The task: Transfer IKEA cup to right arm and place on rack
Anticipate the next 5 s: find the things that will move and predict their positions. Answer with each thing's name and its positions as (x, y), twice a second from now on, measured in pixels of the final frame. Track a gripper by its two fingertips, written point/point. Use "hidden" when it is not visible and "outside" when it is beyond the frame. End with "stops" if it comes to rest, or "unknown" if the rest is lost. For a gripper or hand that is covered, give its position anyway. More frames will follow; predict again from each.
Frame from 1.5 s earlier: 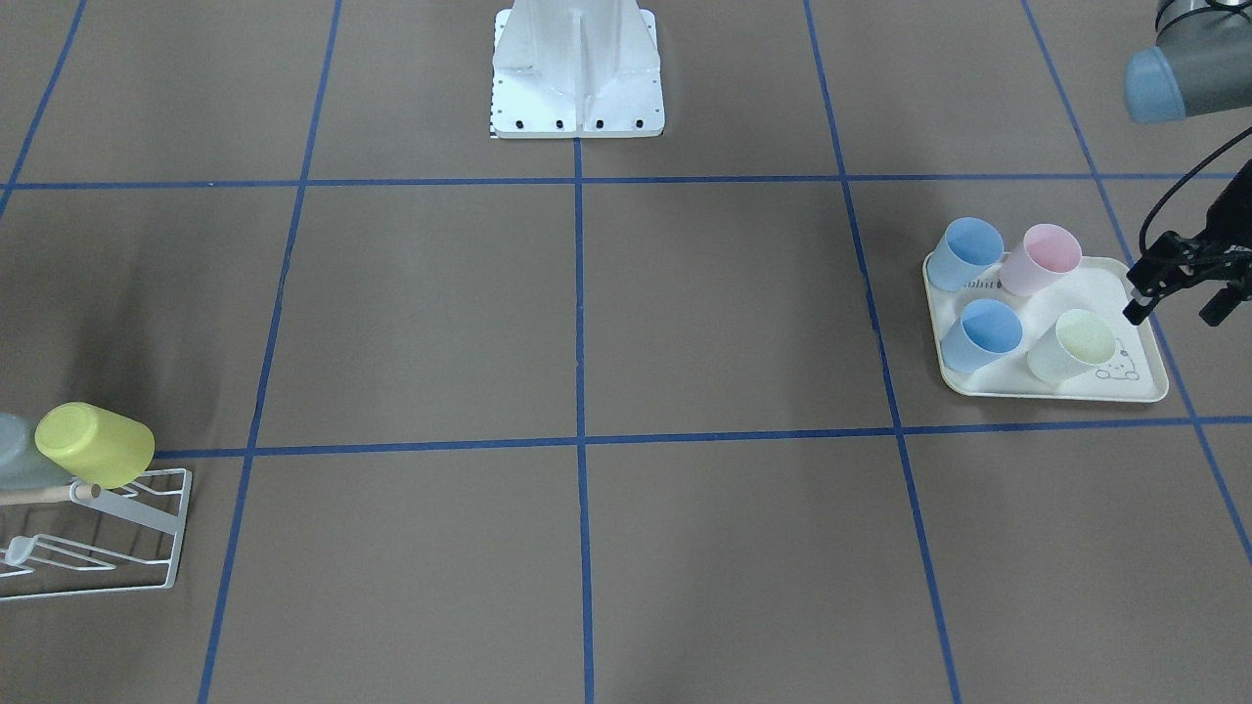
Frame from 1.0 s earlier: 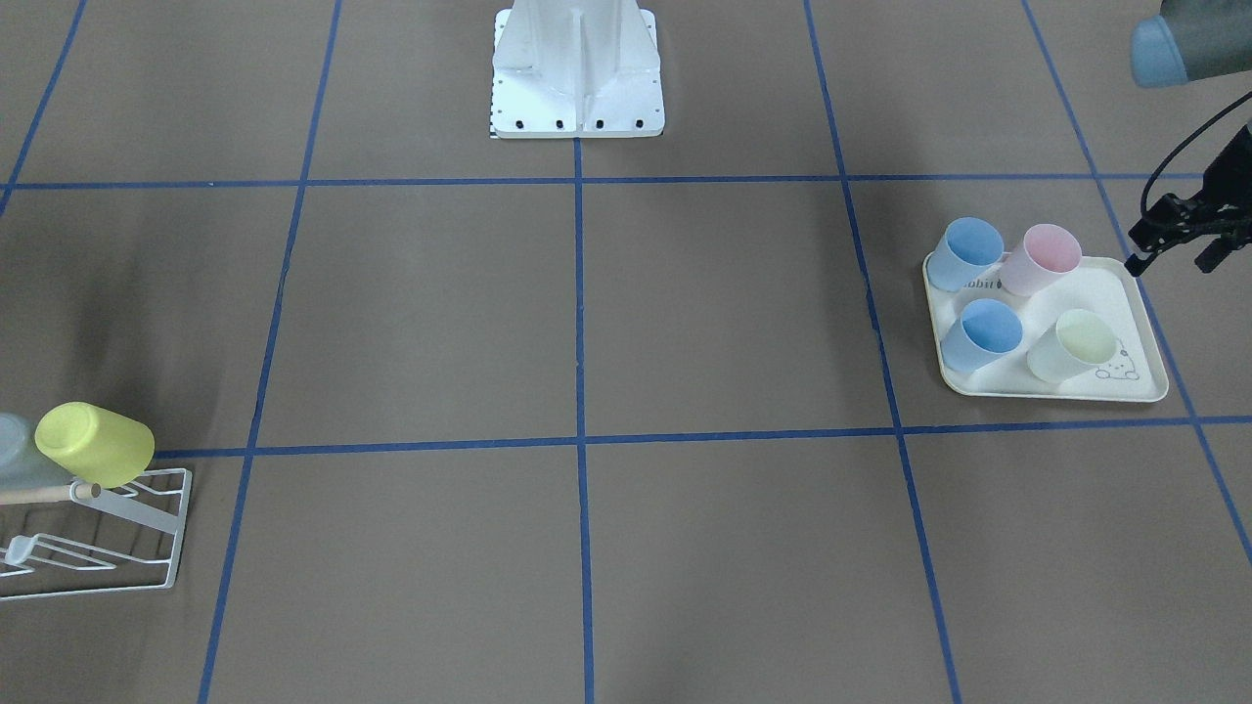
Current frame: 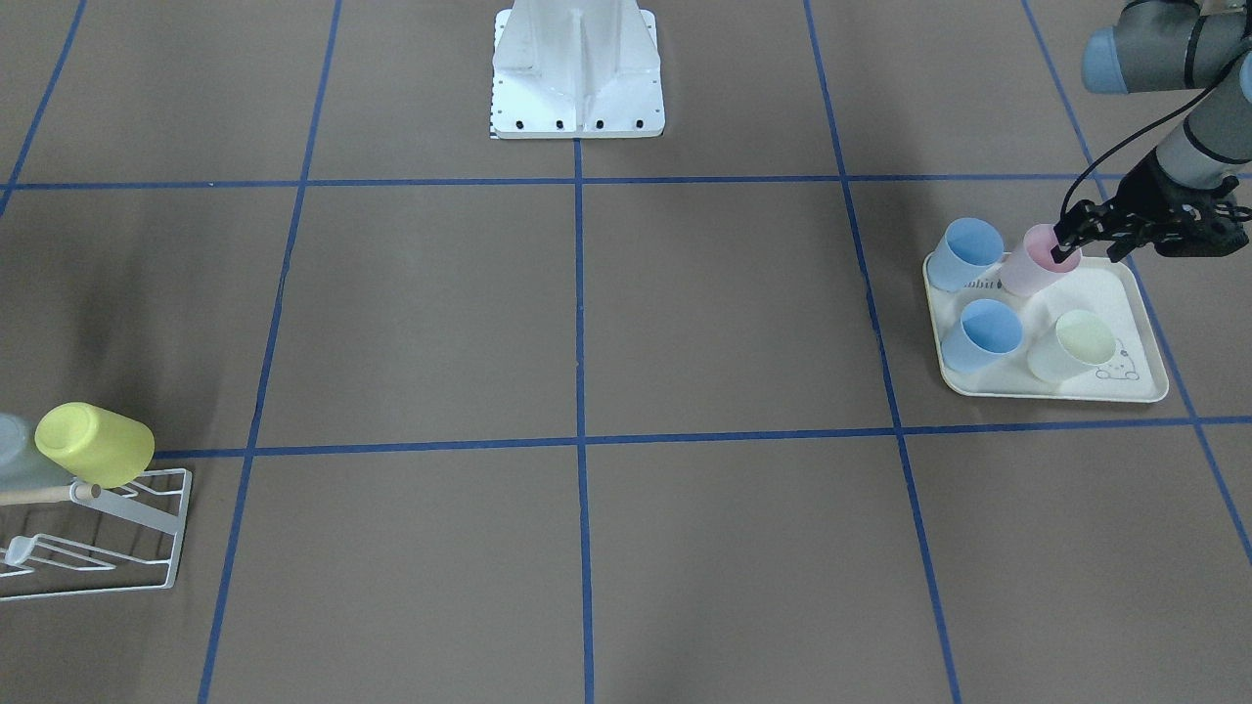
pink cup: (1041, 260) (1048, 245) (1056, 230) (1064, 214) (895, 239) (749, 226) (641, 180) (546, 123) (525, 95) (511, 77) (499, 60)
robot's left gripper: (1111, 258)/(1054, 258) (1071, 252)/(1062, 252) (1107, 201)/(1105, 201) (1082, 208)/(1081, 208) (937, 232)/(936, 232) (713, 208)/(712, 208) (617, 179)/(616, 178) (569, 123)/(569, 123) (549, 97)/(549, 97) (521, 68)/(521, 68) (517, 53)/(517, 53)
robot's right gripper: outside outside (0, 383)/outside (25, 368)/outside (145, 331)/(67, 362) (224, 256)/(179, 295) (292, 162)/(271, 219) (374, 85)/(377, 156) (434, 41)/(438, 120) (446, 37)/(450, 116) (447, 36)/(451, 115)

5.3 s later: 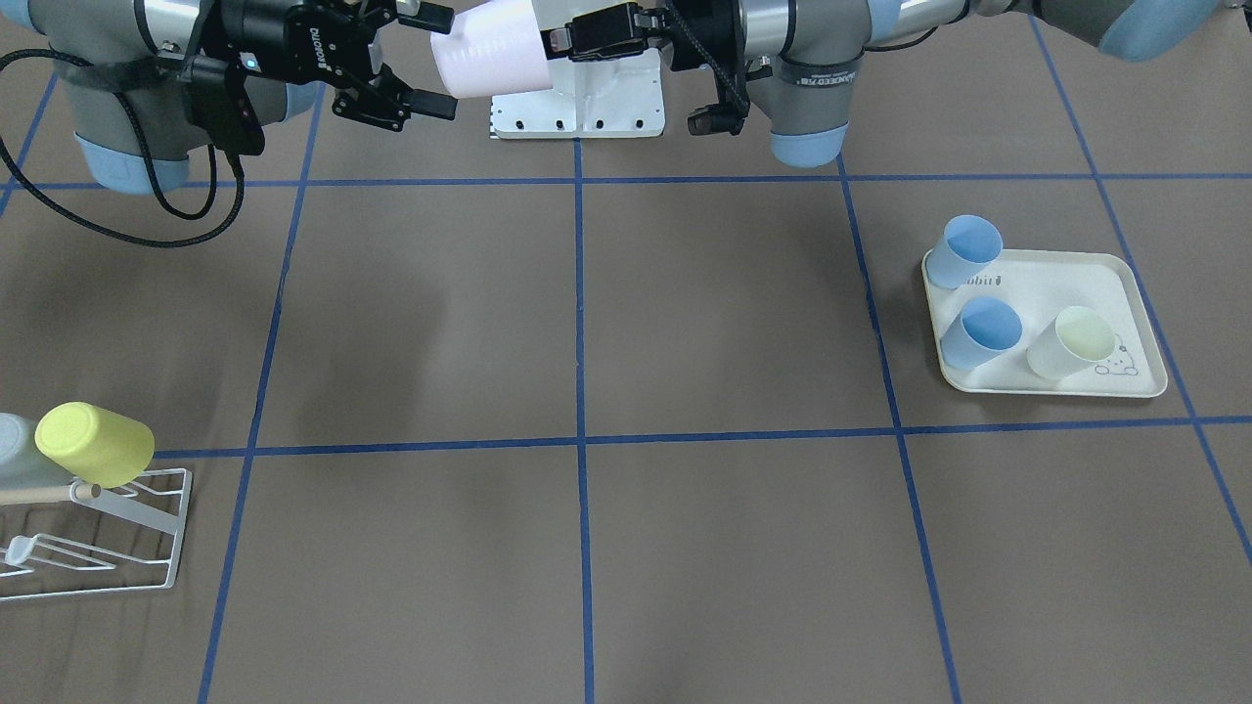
pink cup: (491, 49) (484, 44) (482, 43) (482, 43) (469, 53) (437, 81) (383, 123) (176, 258) hidden hidden hidden
robot's left gripper: (516, 51)/(516, 51) (510, 47)/(510, 46) (506, 45)/(506, 44) (505, 47)/(505, 47) (506, 50)/(506, 48) (535, 64)/(538, 48) (606, 139)/(608, 119) (693, 233)/(681, 214) (766, 281)/(738, 267) (788, 290)/(758, 279) (788, 289)/(757, 277)
robot's right gripper: (449, 34)/(453, 113) (459, 31)/(463, 110) (462, 30)/(466, 107) (461, 27)/(466, 103) (468, 37)/(471, 97) (460, 37)/(464, 96) (367, 121)/(369, 176) (143, 254)/(127, 293) outside outside outside

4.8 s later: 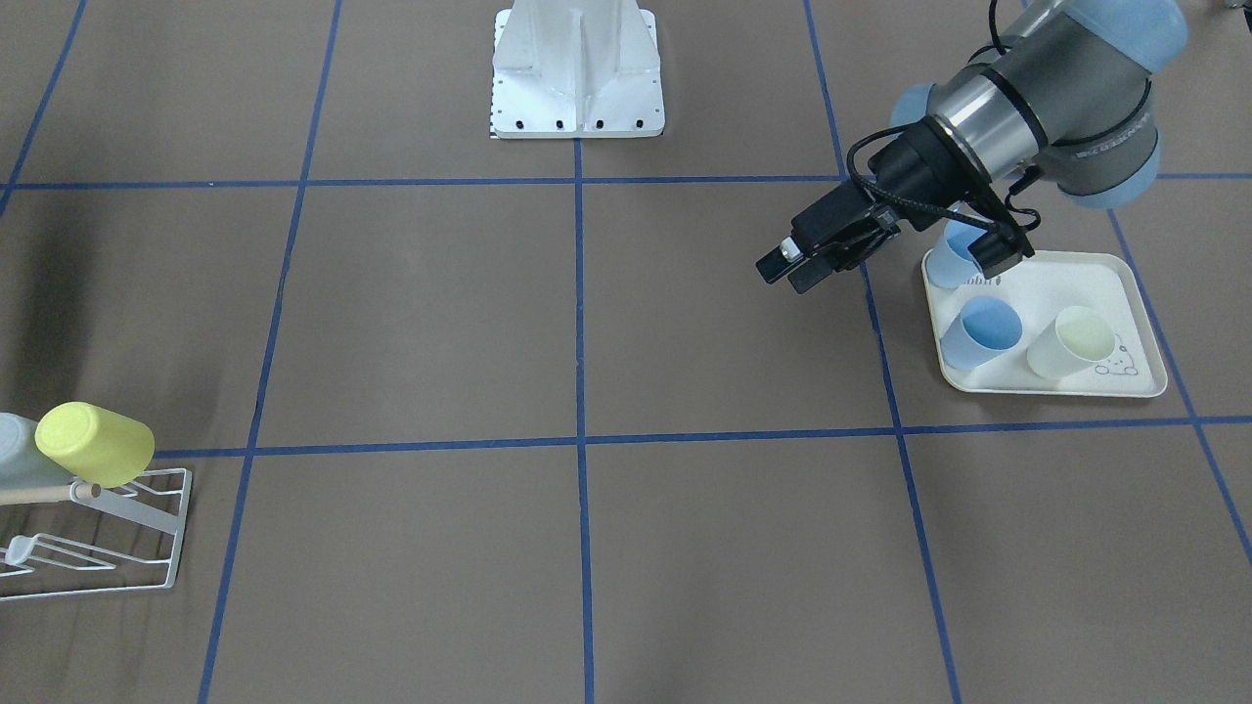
robot's left gripper: (788, 289)/(757, 278) (788, 289)/(757, 277) (787, 287)/(757, 274) (786, 283)/(756, 269) (792, 285)/(761, 270) (897, 306)/(857, 287) (1054, 332)/(1001, 313) (1173, 349)/(1103, 341) (1189, 353)/(1122, 353) (1169, 351)/(1110, 351) (1153, 345)/(1097, 344)

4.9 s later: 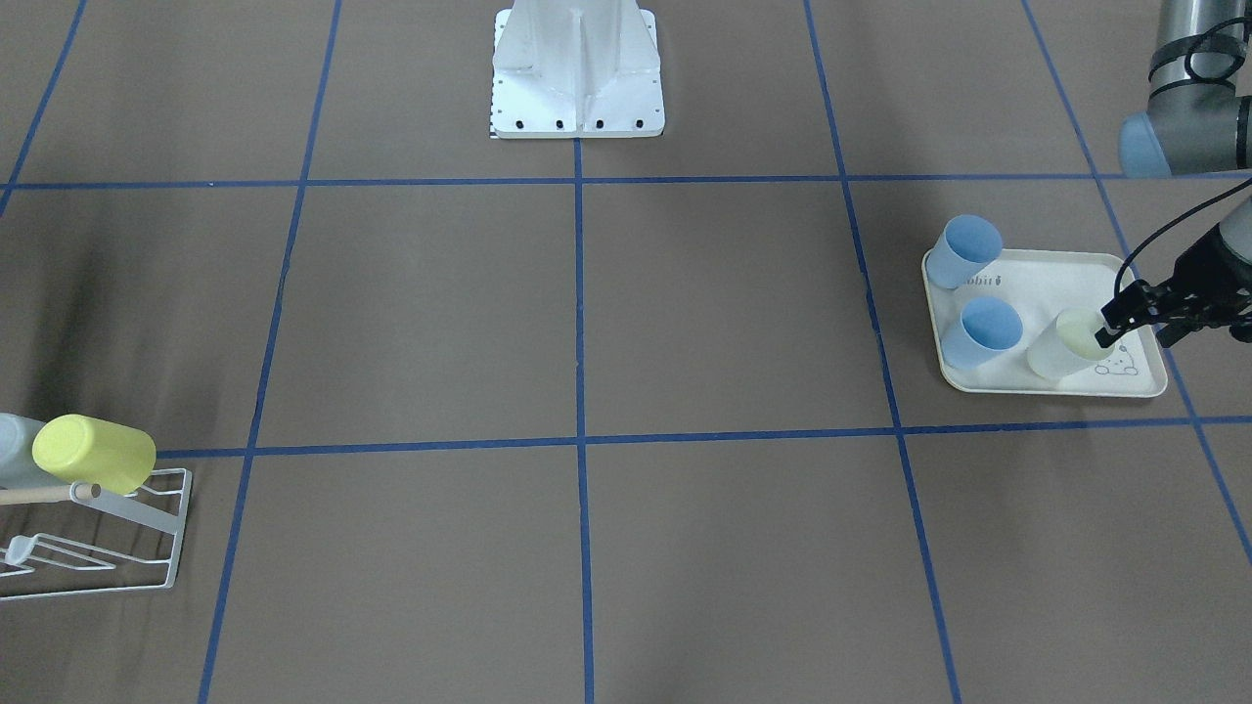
cream white cup: (1072, 344) (1073, 342) (1075, 340) (1079, 336) (1094, 325) (1098, 316) (1031, 299) (703, 204) (590, 145) (569, 101) (555, 58)
robot's left gripper: (1158, 345)/(1100, 345) (1129, 345)/(1090, 345) (1108, 345)/(1096, 345) (1113, 334)/(1111, 334) (1146, 308)/(1144, 308) (1130, 314)/(1129, 314) (939, 271)/(938, 271) (688, 201)/(687, 201) (599, 141)/(599, 141) (591, 105)/(591, 104) (571, 70)/(571, 70)
robot's right gripper: outside outside outside outside outside (147, 372)/(76, 396) (321, 265)/(258, 295) (442, 177)/(394, 223) (495, 97)/(473, 155) (511, 50)/(500, 117) (526, 32)/(518, 103)

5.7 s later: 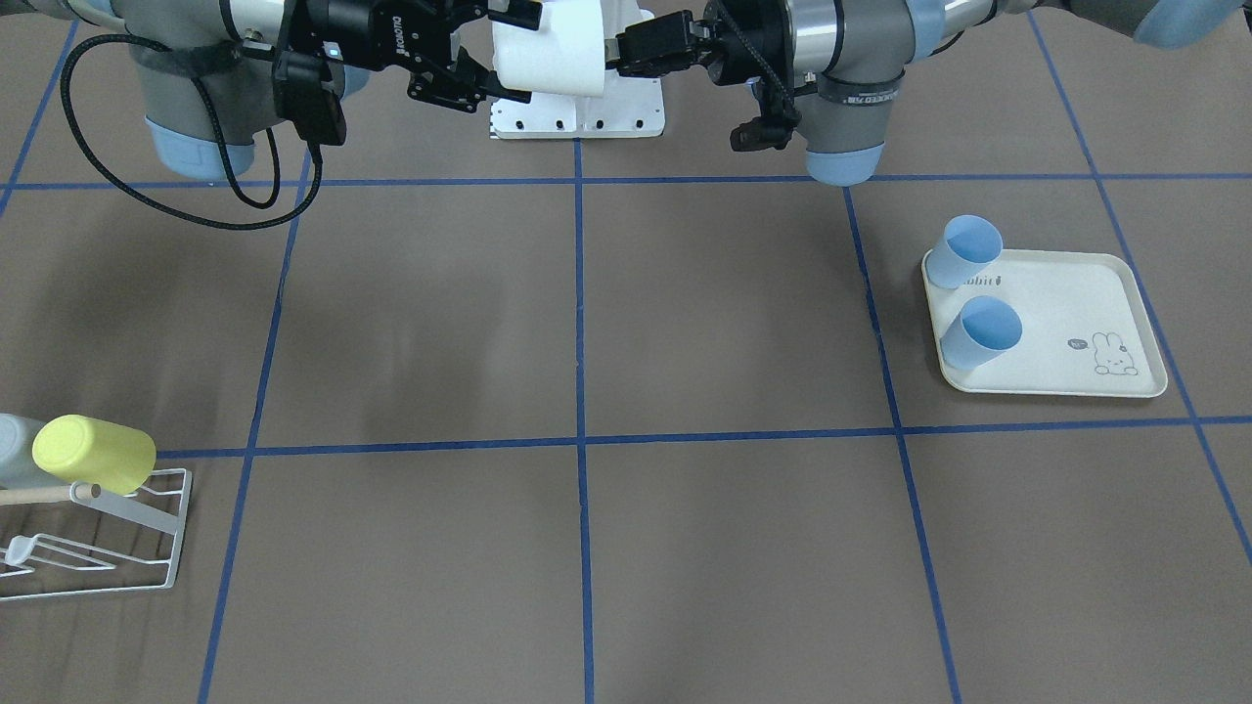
cream white cup: (550, 45) (551, 40) (518, 99) (453, 201) (274, 387) (76, 489) (27, 509) (16, 525) (31, 539) (45, 554) (53, 563)
robot's left gripper: (565, 60)/(565, 60) (572, 69)/(578, 56) (681, 144)/(704, 120) (768, 217)/(785, 188) (882, 302)/(863, 284) (984, 343)/(949, 333) (1010, 357)/(969, 349) (1011, 358)/(969, 350) (1012, 358)/(970, 350) (1015, 355)/(973, 347) (1033, 351)/(990, 343)
robot's right gripper: (537, 27)/(531, 91) (541, 30)/(536, 84) (515, 56)/(513, 112) (418, 234)/(408, 280) (256, 410)/(220, 443) (80, 474)/(19, 503) (10, 499)/outside outside (16, 543)/outside (34, 545)/outside (52, 538)/outside

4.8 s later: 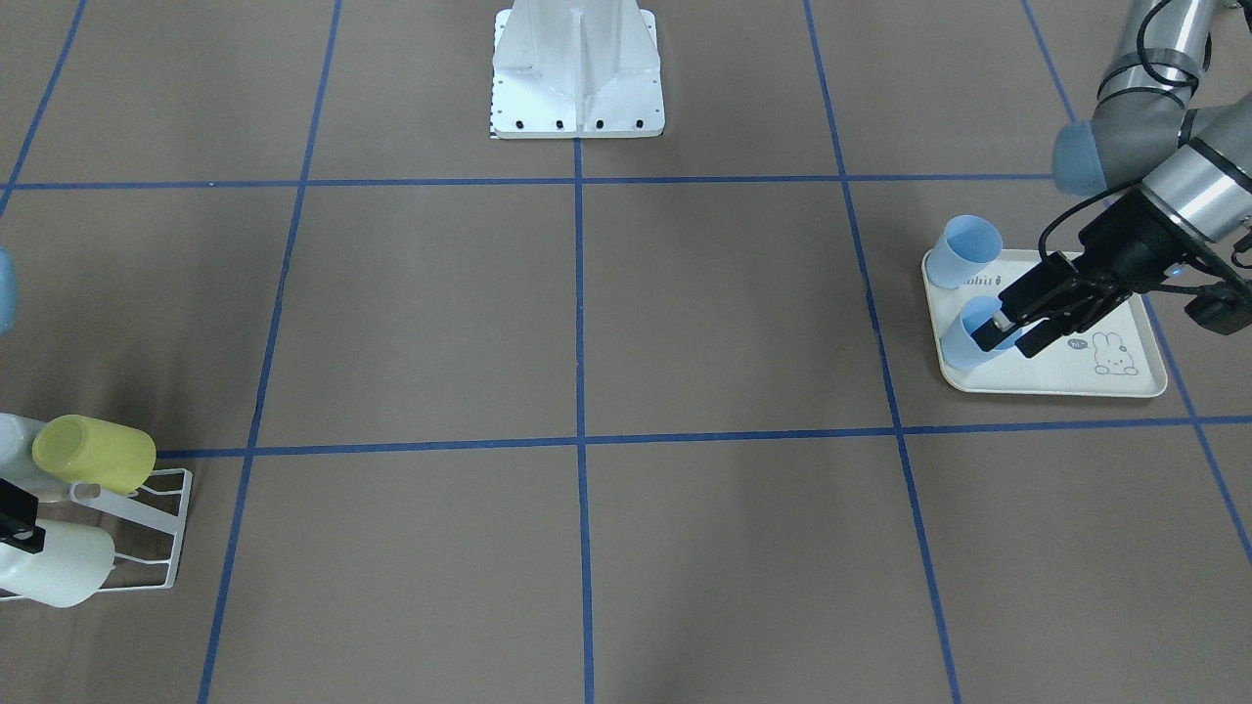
light blue cup: (964, 252) (964, 252) (964, 252) (964, 252) (964, 252) (969, 252) (935, 250) (884, 247) (830, 241) (762, 222) (695, 202)
robot's left gripper: (1021, 354)/(979, 346) (1052, 340)/(1008, 332) (1056, 295)/(1013, 295) (1036, 252)/(988, 257) (1021, 247)/(970, 255) (1000, 251)/(984, 253) (981, 233)/(979, 233) (938, 238)/(936, 238) (842, 241)/(841, 242) (742, 213)/(740, 213) (694, 212)/(693, 211)
robot's right gripper: (46, 542)/outside (55, 539)/outside (65, 533)/outside (66, 528)/outside (64, 527)/outside (69, 517)/outside (66, 425)/outside (114, 341)/(26, 368) (260, 291)/(190, 318) (393, 229)/(338, 266) (496, 155)/(458, 206)

